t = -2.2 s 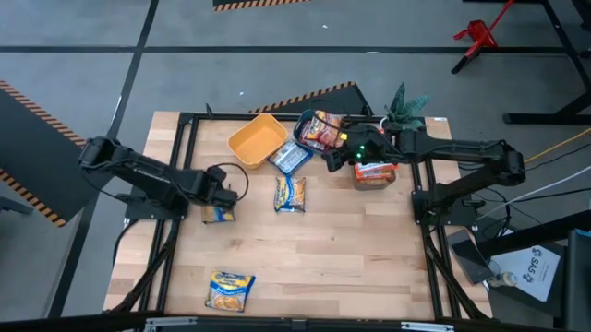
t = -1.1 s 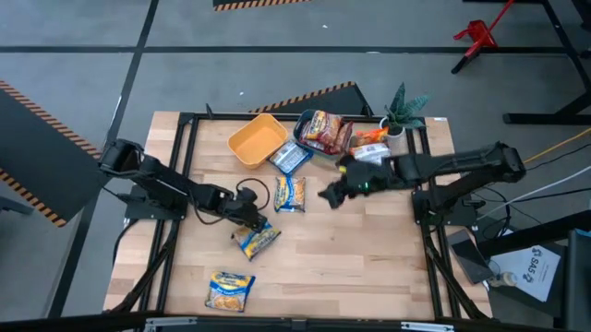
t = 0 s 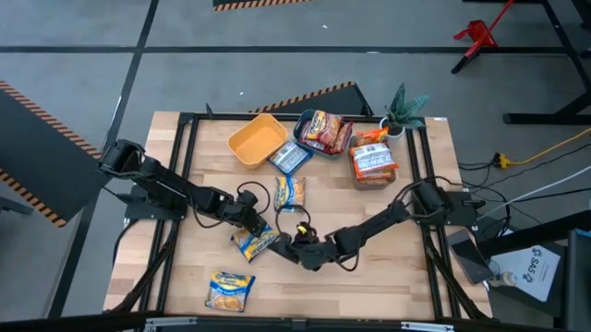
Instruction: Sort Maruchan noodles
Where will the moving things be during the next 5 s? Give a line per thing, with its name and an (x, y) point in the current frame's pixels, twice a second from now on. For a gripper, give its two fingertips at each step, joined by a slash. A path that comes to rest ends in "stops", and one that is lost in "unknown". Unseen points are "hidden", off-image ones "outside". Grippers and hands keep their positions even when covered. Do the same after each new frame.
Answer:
blue and yellow noodle packet: (255, 240) (254, 240) (253, 239) (251, 241) (246, 210) (268, 137) (275, 120) (273, 118) (274, 123) (274, 127) (274, 128)
robot's left gripper: (255, 222)/(255, 222) (256, 221)/(256, 221) (255, 222)/(255, 222) (246, 223)/(246, 223) (241, 213)/(241, 213) (235, 195)/(235, 195) (233, 188)/(233, 188) stops
robot's right gripper: (268, 246)/(276, 251) (259, 235)/(268, 241) (260, 238)/(265, 241) (261, 241)/(261, 241) (256, 211)/(256, 211) (277, 141)/(277, 141) (285, 119)/(285, 119) (279, 119)/(279, 119) (279, 127)/(280, 127) (276, 130)/(282, 127) (278, 137)/(287, 129)

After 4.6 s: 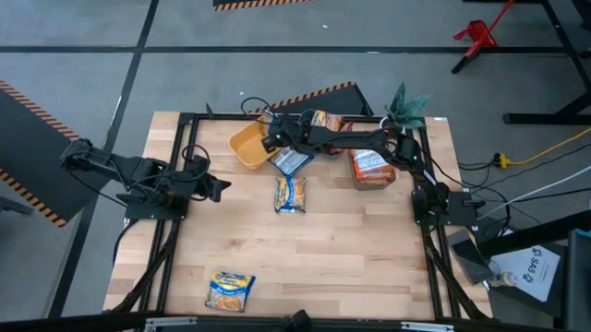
blue and white noodle packet: (291, 160) (291, 160) (291, 160) (288, 192) (284, 201) (283, 202) (284, 203) (284, 202) (284, 202) (281, 198) (276, 191)
blue and yellow noodle packet: (290, 195) (290, 195) (290, 195) (295, 228) (296, 239) stops
robot's left gripper: (231, 184)/(231, 184) (231, 184)/(231, 184) (231, 184)/(231, 184) (231, 184)/(231, 184) (250, 197)/(250, 197) (264, 200)/(264, 200) (267, 200)/(267, 200) (268, 205)/(268, 205) (266, 206)/(266, 206) (267, 206)/(267, 206) (270, 209)/(270, 209)
robot's right gripper: (275, 130)/(283, 127) (282, 152)/(290, 144) (292, 166)/(299, 158) (281, 209)/(286, 200) (285, 208)/(295, 200) (302, 214)/(312, 208) (296, 214)/(305, 212) (295, 204)/(308, 203) (289, 200)/(302, 201) (284, 199)/(293, 200) (283, 201)/(286, 201)

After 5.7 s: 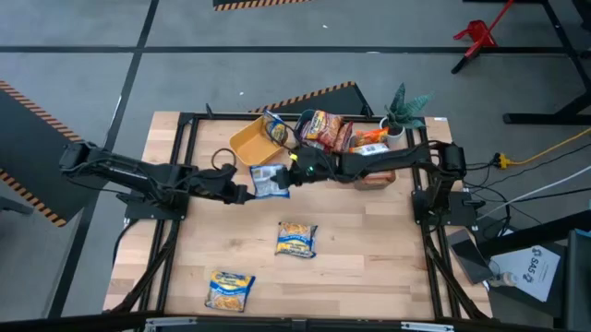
blue and white noodle packet: (270, 181) (276, 124) (275, 126) (274, 129) (269, 134) (258, 146) stops
robot's left gripper: (256, 198)/(256, 198) (246, 188)/(246, 188) (245, 189)/(245, 189) (245, 188)/(245, 188) (245, 188)/(245, 188) (245, 188)/(245, 188) (245, 193)/(245, 193) (252, 203)/(253, 204) (268, 217)/(270, 220) (272, 235)/(274, 237) (283, 237)/(283, 237)
robot's right gripper: (272, 178)/(276, 177) (278, 125)/(284, 122) (274, 123)/(279, 120) (276, 129)/(280, 125) (274, 129)/(280, 124) (272, 126)/(280, 118) (286, 163)/(293, 155) (313, 233)/(321, 223) (304, 255)/(314, 251) (311, 241)/(320, 240) (311, 239)/(319, 239)

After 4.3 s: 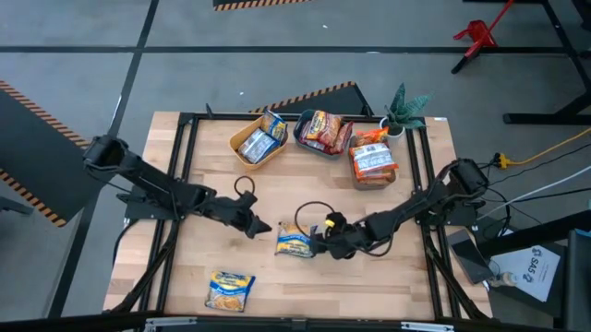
robot's left gripper: (269, 227)/(272, 229) (279, 236)/(280, 237) (283, 237)/(283, 237) (277, 239)/(277, 239) (279, 235)/(279, 235) (280, 234)/(280, 234) (291, 232)/(291, 232) (288, 237)/(288, 237) (285, 237)/(285, 237) stops

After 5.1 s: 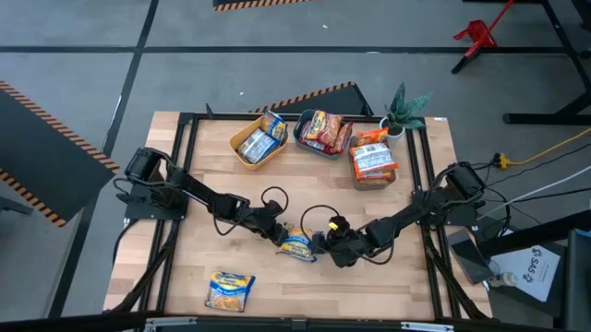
blue and yellow noodle packet: (298, 243) (298, 243) (297, 242) (295, 240) (286, 232) (277, 224) (263, 139) (260, 137) (257, 141) stops
robot's left gripper: (283, 238)/(283, 238) (282, 239)/(282, 239) (281, 239)/(281, 239) (281, 239)/(281, 239) (280, 238)/(280, 238) (263, 211)/(263, 211) (241, 184)/(241, 184) (237, 182)/(237, 182) stops
robot's right gripper: (309, 243)/(317, 243) (311, 242)/(319, 243) (310, 237)/(317, 239) (301, 236)/(307, 236) (300, 236)/(303, 236) (282, 218)/(285, 217) (269, 139)/(273, 137) (261, 130)/(264, 128) (261, 138)/(264, 135) (259, 141)/(261, 138) (259, 137)/(265, 131)

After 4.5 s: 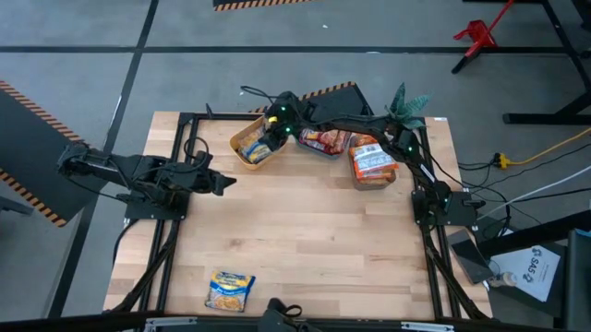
blue and yellow noodle packet: (230, 291) (230, 291) (230, 291) (230, 291) (230, 291) (248, 275) (276, 237) (281, 226) stops
robot's left gripper: (237, 181)/(237, 181) (236, 179)/(236, 179) (235, 195)/(235, 195) (219, 268)/(219, 268) (214, 289)/(214, 289) (228, 290)/(228, 290) (266, 240)/(266, 240) (271, 230)/(271, 230) (262, 227)/(262, 227) stops
robot's right gripper: (259, 141)/(261, 138) (259, 137)/(265, 131) (259, 123)/(267, 114) (268, 147)/(274, 139) (266, 174)/(271, 166) (267, 191)/(272, 181) (285, 188)/(292, 179) (311, 178)/(319, 168) (319, 191)/(327, 184) (310, 208)/(314, 207) (312, 206)/(317, 205)

